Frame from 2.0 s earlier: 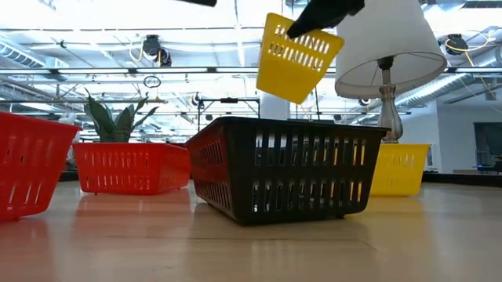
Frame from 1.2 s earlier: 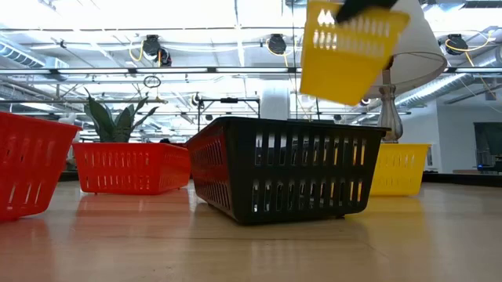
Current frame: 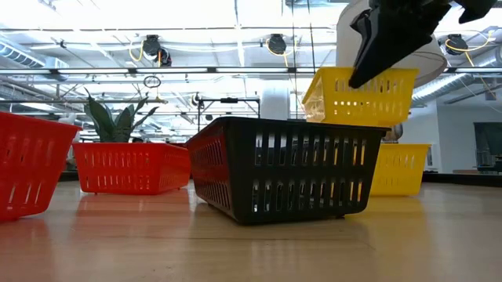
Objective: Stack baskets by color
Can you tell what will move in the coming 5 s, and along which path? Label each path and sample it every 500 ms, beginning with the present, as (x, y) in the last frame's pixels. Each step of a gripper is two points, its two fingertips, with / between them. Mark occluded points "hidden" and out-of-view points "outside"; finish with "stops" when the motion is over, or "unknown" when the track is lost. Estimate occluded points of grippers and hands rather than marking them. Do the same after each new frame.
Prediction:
yellow plastic basket: (360, 99) (361, 116) (363, 121) (364, 137) (365, 157) (366, 164) stops
robot's left gripper: outside outside outside outside outside outside outside outside (166, 0)/outside (171, 4)/outside (178, 11)/outside
robot's right gripper: (349, 96)/(348, 96) (349, 113)/(349, 112) (350, 113)/(350, 113) (351, 129)/(349, 128) (359, 133)/(352, 130) (351, 106)/(348, 103) (355, 120)/(353, 115) (366, 141)/(364, 136) (373, 158)/(370, 151) (379, 164)/(378, 162) (377, 163)/(377, 163)

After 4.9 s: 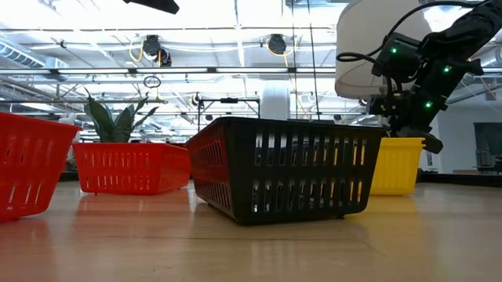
red plastic basket: hidden hidden (329, 107) (309, 67) (267, 55) (249, 51) (247, 50) (242, 48) (230, 47) (219, 47) (187, 50)
robot's left gripper: (177, 10)/outside (179, 9)/(170, 1) (180, 7)/(169, 3) outside outside outside (209, 13)/(184, 18) (204, 25)/(190, 26) (194, 25)/(193, 25) (193, 27)/(191, 28) (168, 34)/(166, 34)
robot's right gripper: (378, 163)/(378, 163) (371, 152)/(371, 152) (347, 112)/(347, 112) (343, 74)/(343, 74) (310, 72)/(310, 72) (296, 74)/(296, 74) (298, 68)/(298, 68) (297, 66)/(296, 66) (287, 49)/(277, 48) (264, 13)/(249, 15) outside

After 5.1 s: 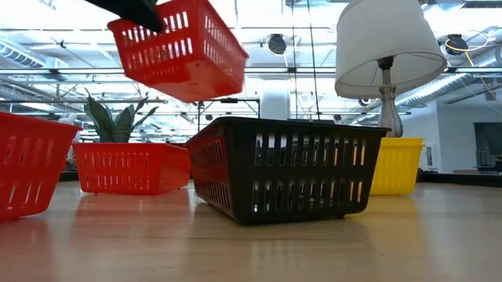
red plastic basket: (179, 51) (144, 57) (139, 84) (135, 110) (133, 137) (132, 163) stops
robot's left gripper: (160, 31)/(160, 31) (131, 38)/(130, 38) (135, 49)/(134, 49) (129, 102)/(128, 102) (127, 121)/(126, 122) (127, 127)/(116, 130) (131, 125)/(114, 128) (120, 140)/(111, 143) (117, 143)/(108, 145) (121, 138)/(113, 138) (142, 96)/(135, 92)

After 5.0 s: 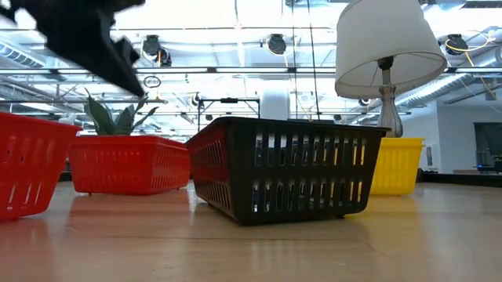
black plastic basket: (284, 169) (284, 169) (284, 169) (283, 169) (283, 169) (279, 166) (280, 106) (278, 61) (268, 48) (257, 35) (253, 32)
robot's left gripper: (142, 96)/(135, 92) outside outside (199, 10)/(196, 8) (200, 15)/(198, 14) (199, 16)/(197, 14) (197, 15)/(194, 12) outside outside outside outside
robot's right gripper: outside outside outside/(329, 19) (361, 90)/(303, 125) (347, 162)/(312, 168) (328, 163)/(326, 163) (341, 70)/(339, 71) outside (315, 8)/(314, 8) outside outside

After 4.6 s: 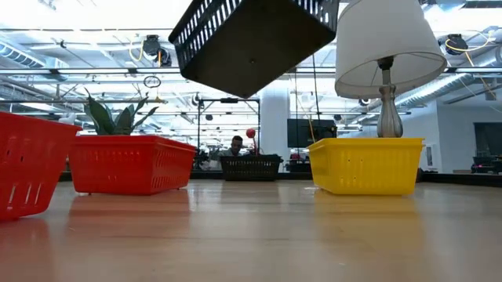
black plastic basket: (255, 33) (253, 31) (252, 33) (239, 39) (248, 46) (248, 67) (252, 86) (260, 117) (256, 140) (252, 150) (252, 156)
robot's left gripper: outside outside (225, 14)/(214, 7) (222, 11)/(220, 10) (241, 30)/(241, 30) (253, 65)/(253, 65) (254, 72)/(254, 72) (272, 114)/(272, 114) (259, 137)/(259, 137) (257, 143)/(257, 143) (258, 141)/(258, 143)

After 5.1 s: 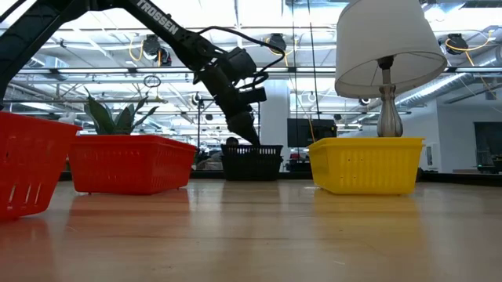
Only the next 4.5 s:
red plastic basket: (16, 165) (16, 165) (16, 165) (16, 165) (16, 165) (16, 165) (16, 165) (16, 165) (16, 165) (10, 109)
robot's left gripper: (258, 140)/(258, 144) (251, 122)/(253, 124) (224, 67)/(222, 65) (104, 31)/(97, 27) outside outside outside outside outside outside

